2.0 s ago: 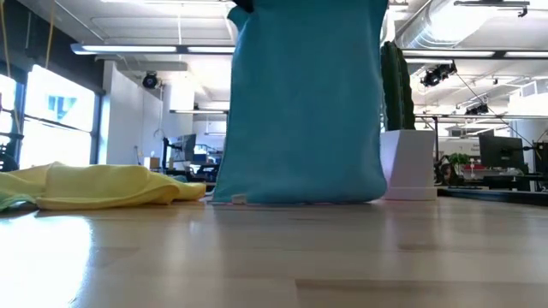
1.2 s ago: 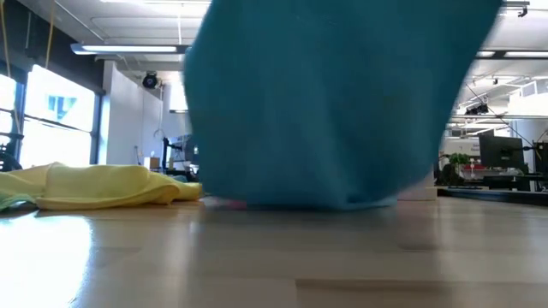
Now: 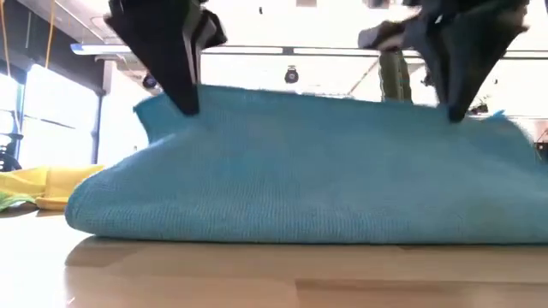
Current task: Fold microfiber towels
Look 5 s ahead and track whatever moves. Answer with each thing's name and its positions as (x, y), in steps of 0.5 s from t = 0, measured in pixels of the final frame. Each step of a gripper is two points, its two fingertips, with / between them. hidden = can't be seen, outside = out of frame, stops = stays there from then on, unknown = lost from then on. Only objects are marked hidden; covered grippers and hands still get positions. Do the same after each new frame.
blue microfiber towel: (313, 171) (325, 197) (315, 197) (311, 199) (307, 202) (305, 204) (305, 204) (306, 204) (315, 208) (321, 211) (321, 211)
robot's left gripper: (189, 111)/(189, 111) (207, 158)/(207, 158) (213, 169)/(213, 169) (220, 173)/(220, 173) (217, 184)/(217, 184) (213, 179)/(210, 185) (186, 168)/(179, 171) (222, 172)/(214, 176) (201, 214)/(194, 221) (242, 189)/(234, 189) (118, 160)/(90, 160)
robot's right gripper: (453, 125)/(453, 125) (420, 178)/(420, 178) (389, 174)/(389, 174) (381, 195)/(381, 195) (366, 197)/(365, 197) (370, 183)/(359, 174) (389, 140)/(385, 136) (403, 173)/(404, 175) (406, 200)/(403, 195) (396, 185)/(394, 180) (338, 125)/(334, 130)

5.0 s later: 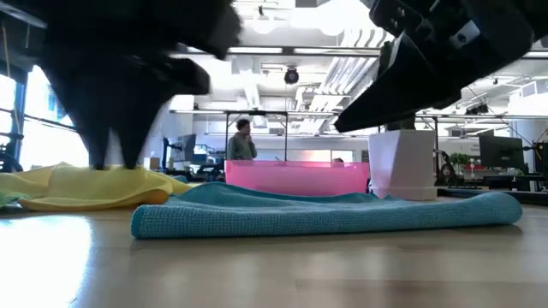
blue microfiber towel: (321, 211) (321, 211) (321, 211) (321, 211) (327, 212) (333, 192) (388, 190) (431, 190) (469, 189) (497, 197) (501, 202)
robot's left gripper: (118, 160)/(90, 160) outside outside outside outside outside outside outside outside outside outside
robot's right gripper: (338, 125)/(334, 130) (277, 157)/(281, 156) (159, 191)/(176, 179) (157, 235)/(174, 221) (176, 223)/(177, 223) (297, 148)/(297, 148) (388, 136)/(388, 136) (440, 142)/(440, 142) (473, 126)/(473, 126) (518, 168)/(518, 168) (537, 150)/outside

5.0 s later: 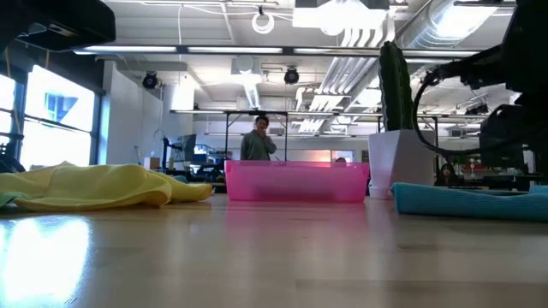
blue microfiber towel: (501, 202) (501, 202) (501, 202) (499, 203) (500, 203) (497, 201) (497, 195) (501, 201) (509, 216) stops
robot's left gripper: outside outside outside outside outside outside (171, 95)/(149, 105) (260, 80)/(242, 81) (413, 40)/(427, 25) (447, 55)/(467, 40) (447, 61)/(465, 46)
robot's right gripper: (537, 150)/outside (419, 174)/(429, 170) (424, 199)/(432, 192) (418, 202)/(425, 195) (427, 215)/(433, 209) (420, 202)/(420, 202) (443, 182)/(443, 182) outside outside/(529, 96) (522, 139)/(515, 140) (511, 193)/(511, 197)

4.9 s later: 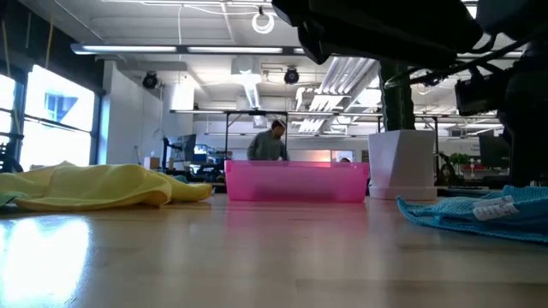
blue microfiber towel: (509, 216) (509, 212) (505, 205) (498, 197) (498, 205) (498, 211) (479, 214) (454, 218) (442, 217) (437, 215) (432, 212)
robot's left gripper: (449, 56)/(469, 40) (438, 75)/(453, 66) (437, 77)/(452, 68) (436, 77)/(452, 68) (467, 84)/(485, 78) (466, 172)/(485, 175) (408, 230)/(421, 239) (354, 233)/(358, 243) (340, 221)/(343, 229) (338, 221)/(341, 230) (331, 223)/(334, 232)
robot's right gripper: (515, 188)/(514, 192) (509, 190)/(505, 196) (498, 170)/(497, 170) (484, 162)/(483, 162) (503, 162)/(506, 162) (520, 202)/(526, 204) (486, 195)/(494, 203) (465, 185)/(475, 197) (467, 207)/(478, 221) (470, 189)/(479, 208) (458, 182)/(460, 201)

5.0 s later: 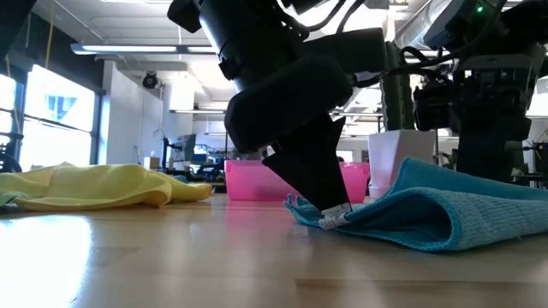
blue microfiber towel: (432, 212) (432, 214) (432, 215) (432, 216) (432, 216) (432, 210) (366, 189) (300, 168) (234, 147) (255, 153) (277, 159)
robot's left gripper: (331, 223)/(334, 232) (332, 223)/(335, 232) (333, 222)/(336, 230) (334, 221)/(337, 230) (335, 221)/(338, 230) (333, 202)/(338, 211) (258, 106)/(256, 104) outside outside outside outside
robot's right gripper: (458, 182)/(460, 201) (430, 171)/(439, 196) (449, 150)/(455, 185) (467, 193)/(471, 211) (456, 206)/(460, 223) (457, 214)/(457, 215) (408, 176)/(408, 176) (320, 122)/(320, 122) (240, 97)/(240, 97) (246, 110)/(246, 110) (298, 141)/(298, 141)

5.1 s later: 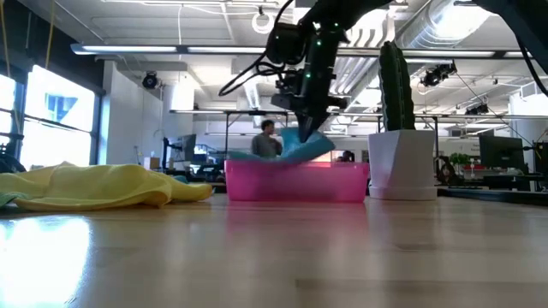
blue microfiber towel: (281, 160) (287, 173) (291, 184) (291, 184) (291, 184) (291, 184) hidden hidden hidden hidden hidden
yellow microfiber towel: (96, 187) (96, 187) (96, 187) (96, 187) (97, 188) (115, 177) (158, 150) (201, 123) (230, 123) (266, 134) (253, 141)
robot's left gripper: outside outside outside (100, 132)/(84, 136) (118, 192)/(107, 199) (149, 208)/(148, 208) (199, 143)/(199, 143) outside outside outside outside
robot's right gripper: (303, 143)/(303, 143) (310, 149)/(317, 147) (346, 124)/(352, 121) (372, 109)/(371, 106) (379, 103)/(376, 99) (377, 94)/(372, 90) (391, 65)/(379, 62) outside outside (334, 21)/(337, 33) (392, 58)/(385, 50)

